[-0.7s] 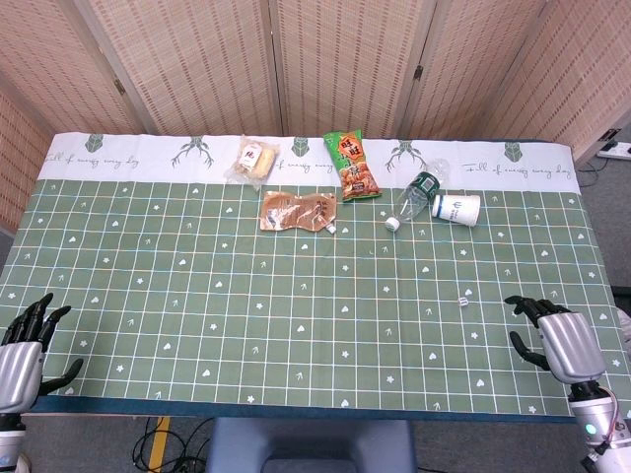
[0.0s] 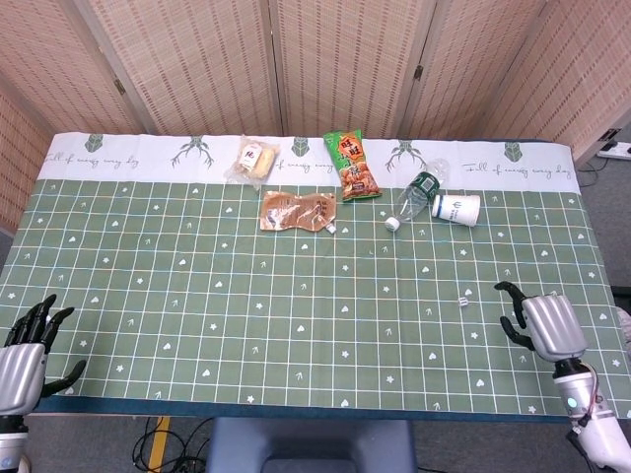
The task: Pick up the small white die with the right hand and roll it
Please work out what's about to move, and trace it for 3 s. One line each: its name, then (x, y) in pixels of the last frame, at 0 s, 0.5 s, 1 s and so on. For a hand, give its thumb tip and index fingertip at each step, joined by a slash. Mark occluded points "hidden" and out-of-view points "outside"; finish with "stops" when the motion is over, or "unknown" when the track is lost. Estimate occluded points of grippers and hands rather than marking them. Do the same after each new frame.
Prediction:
small white die: (462, 302) (462, 302) (462, 301) (454, 295) (417, 273) (375, 267) (371, 265)
left robot hand: (84, 362)/(73, 308) (77, 366)/(65, 312) (76, 366)/(65, 313) (75, 365)/(63, 313) (71, 365)/(58, 312) (66, 365)/(52, 312) (68, 363)/(54, 309)
right robot hand: (502, 318)/(495, 287) (474, 308)/(467, 287) (466, 306)/(462, 291) (455, 301)/(452, 290) (431, 278)/(426, 259) (453, 271)/(444, 223) (507, 306)/(498, 261)

